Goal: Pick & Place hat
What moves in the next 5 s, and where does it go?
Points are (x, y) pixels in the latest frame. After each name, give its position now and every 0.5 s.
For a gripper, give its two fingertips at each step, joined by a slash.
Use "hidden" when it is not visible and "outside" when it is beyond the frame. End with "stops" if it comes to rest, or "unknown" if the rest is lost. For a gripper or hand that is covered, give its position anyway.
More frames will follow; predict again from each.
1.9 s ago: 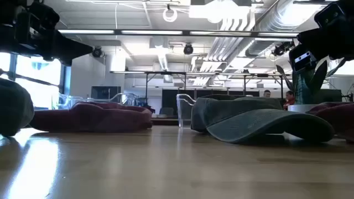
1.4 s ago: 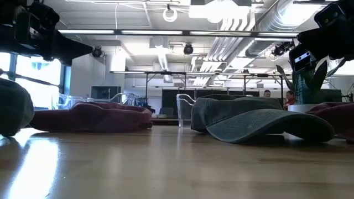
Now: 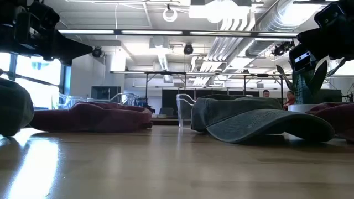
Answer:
maroon baseball cap: (93, 118) (93, 118) (93, 118) (93, 118) (93, 118) (95, 118) (100, 118) (149, 90) (169, 66) (90, 103) (68, 115)
gray-green baseball cap: (257, 120) (257, 120) (257, 120) (257, 120) (257, 120) (257, 120) (257, 120) (260, 119) (267, 119) stops
robot's left gripper: (93, 51)/(93, 51) (90, 48)/(90, 48) (95, 11)/(95, 11) (139, 43)/(140, 43) (105, 71)/(110, 74) (90, 103)/(96, 107) (120, 124)/(121, 126) (189, 27)/(190, 27) (163, 35)/(163, 35) (88, 85)/(92, 86) (144, 36)/(148, 23)

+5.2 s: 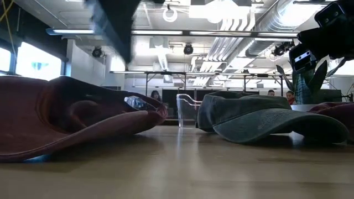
maroon baseball cap: (67, 116) (74, 118) (76, 118) (76, 118) (74, 118) (81, 109) (109, 91) (128, 84) (122, 89) (113, 105) (113, 105)
robot's left gripper: (123, 68)/(126, 64) (107, 119)/(107, 119) (124, 95)/(128, 97) (154, 76)/(157, 77) (131, 107)/(135, 115) (130, 80)/(130, 81) (153, 49)/(154, 49) (166, 44)/(167, 44) (162, 51)/(162, 51) (150, 76)/(150, 76) (156, 94)/(156, 94)
robot's right gripper: (299, 37)/(298, 38) (299, 37)/(298, 38) (299, 37)/(298, 38) (299, 37)/(298, 38) (299, 37)/(298, 38) (299, 37)/(298, 38) (299, 37)/(298, 38) (299, 37)/(298, 38) (295, 9)/(294, 10) (300, 14)/(299, 16) (278, 38)/(277, 39)

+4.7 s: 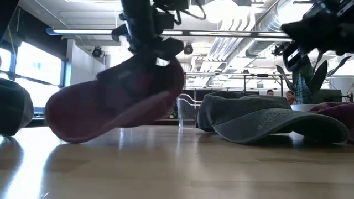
maroon baseball cap: (119, 98) (108, 111) (120, 89) (146, 66) (172, 57) (171, 27) (164, 57) (145, 117) (146, 117) (146, 117) (142, 114)
robot's left gripper: (152, 73)/(152, 73) (139, 88)/(139, 88) (155, 56)/(155, 56) (169, 11)/(169, 11) outside outside outside (162, 83)/(167, 85) (127, 48)/(136, 51) (91, 66)/(98, 70) (115, 55)/(115, 55)
robot's right gripper: (280, 31)/(279, 32) (267, 42)/(266, 43) (208, 63)/(208, 63) (223, 59)/(222, 59) (255, 28)/(254, 28) (263, 23)/(262, 23) (265, 21)/(264, 22) (264, 21)/(264, 21) (259, 28)/(256, 30) (196, 77)/(195, 77) (169, 86)/(169, 86)

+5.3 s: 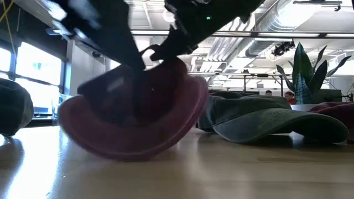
maroon baseball cap: (136, 109) (161, 108) (164, 115) (171, 118) (181, 120) (183, 124) (183, 124) (179, 123) (173, 121) (196, 124) (187, 124)
gray-green baseball cap: (267, 119) (273, 120) (277, 121) stops
robot's left gripper: (145, 70)/(145, 70) (85, 59)/(85, 59) (108, 58)/(108, 58) (89, 59)/(89, 59) (62, 73)/(62, 73) (105, 77)/(105, 77) (127, 100)/(129, 102) (124, 115)/(124, 115) (115, 96)/(115, 97) (130, 143)/(137, 145) (156, 64)/(156, 64)
robot's right gripper: (153, 61)/(153, 61) (168, 85)/(168, 85) (172, 109)/(170, 109) (203, 100)/(183, 108) (178, 66)/(172, 70) (227, 68)/(210, 75) (301, 61)/(278, 66) (294, 40)/(276, 49) (282, 40)/(267, 49) (285, 40)/(269, 49) (278, 43)/(264, 50)

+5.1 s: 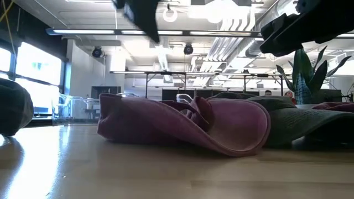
maroon baseball cap: (184, 123) (184, 124) (153, 119) (152, 120) (118, 119) (85, 119) (90, 119) (149, 125) (155, 125) (161, 125) (171, 124)
robot's left gripper: (160, 40)/(160, 40) (139, 96)/(139, 96) (164, 59)/(164, 59) (136, 74)/(134, 76) (98, 120)/(99, 121) (79, 89)/(79, 89) (99, 135)/(99, 135) (179, 80)/(179, 80) (144, 42)/(144, 42) (143, 61)/(143, 61) (183, 45)/(183, 45)
robot's right gripper: (274, 44)/(261, 51) (276, 43)/(262, 50) (272, 44)/(260, 51) (285, 43)/(269, 51) (291, 39)/(273, 49) (283, 43)/(268, 51) (284, 36)/(268, 45) (293, 38)/(275, 48) (311, 49)/(267, 57) (220, 158)/(202, 141) (244, 107)/(243, 107)

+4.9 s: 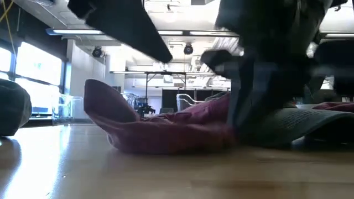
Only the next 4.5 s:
maroon baseball cap: (166, 125) (193, 119) (219, 114) (234, 109) (232, 106) (231, 103) (233, 101) (240, 103) (247, 93) (243, 64)
robot's left gripper: (172, 55)/(172, 55) (232, 59)/(245, 61) (254, 93)/(291, 80) (266, 115)/(267, 115) (173, 75)/(173, 75) (201, 85)/(201, 85) (221, 93)/(221, 93) (242, 93)/(242, 93) (247, 63)/(248, 61) (146, 56)/(141, 61)
robot's right gripper: (237, 129)/(234, 127) (263, 69)/(262, 69) (264, 64)/(264, 64) (307, 47)/(306, 47) (328, 29)/(302, 39) (335, 67)/(280, 70) (341, 114)/(283, 101) (305, 105)/(264, 97) (339, 73)/(331, 75) outside

